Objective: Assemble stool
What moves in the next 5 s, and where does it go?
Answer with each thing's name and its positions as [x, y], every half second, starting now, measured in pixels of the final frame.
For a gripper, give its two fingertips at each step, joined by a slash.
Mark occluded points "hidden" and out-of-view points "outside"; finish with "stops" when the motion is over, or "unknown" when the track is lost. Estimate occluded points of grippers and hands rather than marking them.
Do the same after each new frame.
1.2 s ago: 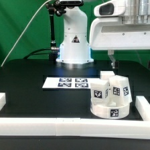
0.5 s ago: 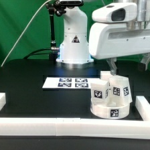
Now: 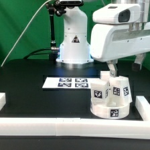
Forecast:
white stool leg: [120, 91] [120, 91] [120, 91] [121, 91] [122, 91] [123, 91] [123, 91] [124, 92] [125, 92] [127, 92] [128, 91]
white stool seat with two legs: [108, 100] [108, 100] [108, 100] [108, 99] [108, 99] [108, 99] [107, 99] [106, 98] [107, 98] [109, 97] [111, 97]
gripper: [117, 77]/[134, 71] [117, 83]/[133, 78] [117, 83]/[129, 79] [118, 82]/[127, 80] [117, 81]/[131, 81] [118, 80]/[132, 82] [117, 80]/[128, 82] [120, 80]/[126, 83] [123, 80]/[125, 83] [127, 80]/[123, 83] [130, 80]/[123, 83]

